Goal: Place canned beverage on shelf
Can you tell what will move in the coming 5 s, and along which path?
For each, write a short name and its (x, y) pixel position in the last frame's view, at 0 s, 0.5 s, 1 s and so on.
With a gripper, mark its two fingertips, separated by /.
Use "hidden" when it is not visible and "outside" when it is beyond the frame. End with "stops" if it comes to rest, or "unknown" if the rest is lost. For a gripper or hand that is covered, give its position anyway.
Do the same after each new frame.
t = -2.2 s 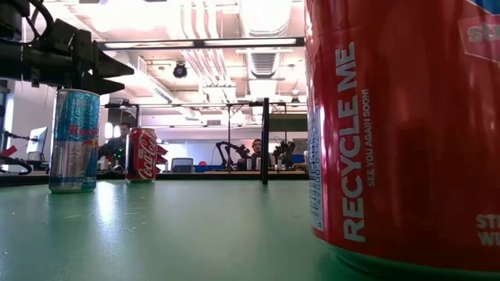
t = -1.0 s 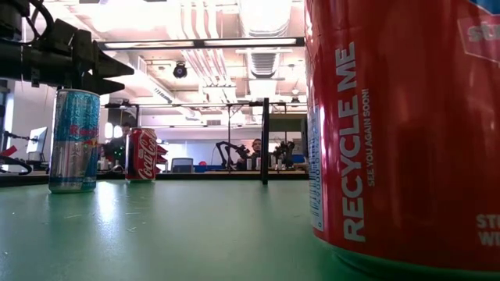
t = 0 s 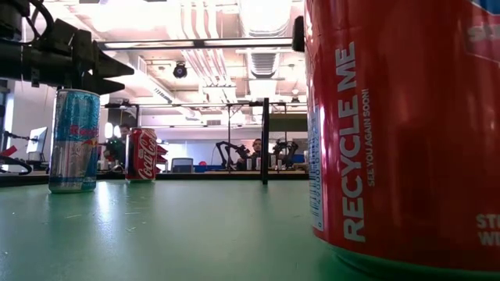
robot's right gripper: (318, 93)/(348, 98) (323, 89)/(352, 90) (323, 96)/(349, 97) (322, 96)/(350, 97) (319, 102)/(352, 104) (320, 111)/(348, 112) (326, 113)/(351, 113) (323, 115)/(347, 116) (320, 116)/(344, 116) (317, 115)/(340, 116) (316, 115)/(340, 116)

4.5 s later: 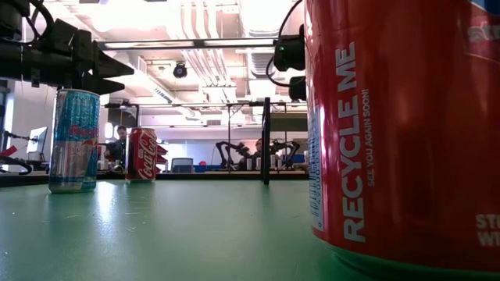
robot's right gripper: (317, 115)/(340, 116) (316, 115)/(340, 116) (316, 114)/(342, 115) (312, 114)/(339, 116) (315, 111)/(346, 112) (316, 116)/(350, 118) (329, 115)/(372, 120) (366, 100)/(427, 117) (348, 91)/(420, 133) (303, 21)/(364, 82) outside/(358, 41)

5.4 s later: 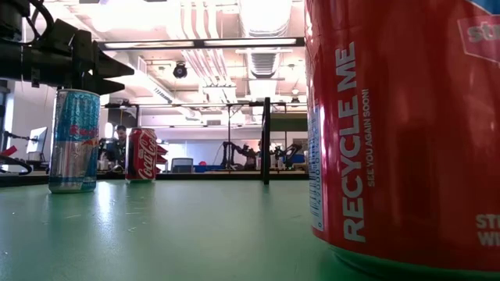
red Fanta can: (411, 130) (411, 130) (408, 129) (410, 125) (404, 117) (353, 126) (302, 135) (290, 141) (302, 146) (309, 148) (309, 148)
robot's right gripper: outside/(364, 41) outside/(387, 65) (303, 20)/(373, 117) (254, 142)/(336, 179) (285, 140)/(338, 153) (268, 139)/(311, 142) (255, 142)/(292, 146) (256, 162)/(289, 166) (263, 161)/(297, 167) (281, 166)/(313, 172) (270, 163)/(305, 167)

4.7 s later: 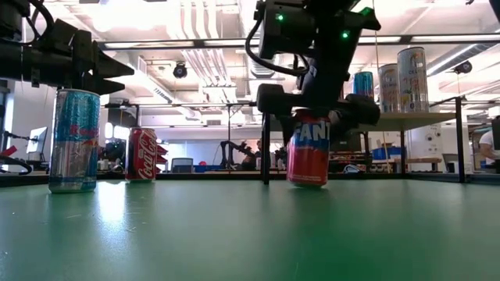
red Fanta can: (309, 148) (309, 148) (309, 148) (309, 148) (308, 148) (308, 146) (309, 133) (310, 80) (307, 65) (300, 79) (295, 90)
robot's right gripper: (275, 164)/(309, 170) (267, 162)/(308, 168) (273, 144)/(316, 153) (275, 164)/(321, 174) (270, 178)/(315, 187) (279, 184)/(316, 187) (281, 168)/(315, 170) (284, 113)/(316, 114) (295, 86)/(324, 88) (287, 97)/(312, 100) (280, 109)/(303, 111)

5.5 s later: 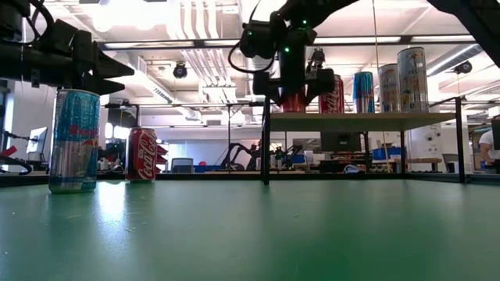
robot's right gripper: (280, 112)/(303, 114) (279, 117)/(302, 118) (280, 119)/(302, 120) (278, 118)/(304, 120) (274, 117)/(303, 118) (280, 112)/(312, 114) (291, 90)/(329, 93) (283, 94)/(329, 102) (212, 96)/(261, 115) (120, 87)/(171, 104) (79, 82)/(132, 99)

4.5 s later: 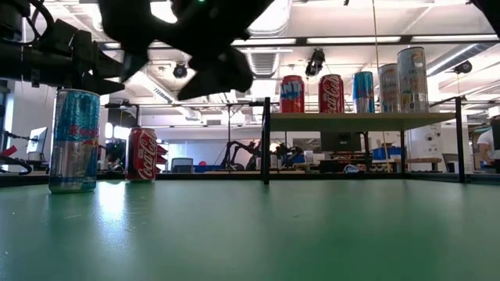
blue and silver Red Bull can: (75, 141) (75, 141) (75, 141) (75, 141) (76, 141) (80, 141) (101, 141) (164, 141) (266, 142) (327, 142) (343, 166)
robot's right gripper: (120, 87)/(171, 104) (79, 82)/(132, 99) (68, 102)/(115, 118) (65, 92)/(107, 107) (70, 98)/(105, 107) (77, 102)/(97, 108) (91, 109)/(114, 114) (151, 113)/(175, 119) (249, 126)/(273, 127) (310, 130)/(333, 132) (327, 138)/(342, 140)

